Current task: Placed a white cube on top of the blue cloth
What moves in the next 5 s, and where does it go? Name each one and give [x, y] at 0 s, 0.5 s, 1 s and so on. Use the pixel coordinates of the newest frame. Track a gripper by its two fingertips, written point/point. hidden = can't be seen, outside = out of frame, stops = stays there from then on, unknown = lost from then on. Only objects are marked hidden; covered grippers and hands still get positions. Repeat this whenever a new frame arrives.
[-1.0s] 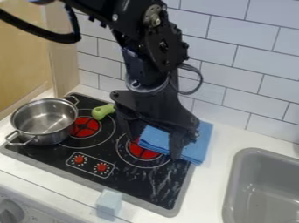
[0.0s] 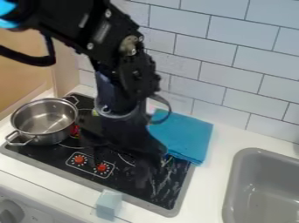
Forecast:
pale bluish-white cube: [109, 205] [109, 205] [109, 205] [108, 202] [101, 190] [120, 152] [151, 117] [174, 107] [179, 118] [179, 122] [179, 126]
black robot gripper: [95, 165]/[141, 186] [91, 177]/[134, 197] [91, 196]/[131, 214] [93, 203]/[126, 216] [88, 189]/[118, 201] [109, 151]/[136, 162] [140, 117]/[165, 126] [165, 108]/[186, 116] [170, 114]/[192, 123] [168, 107]/[196, 116] [166, 99]/[199, 110]

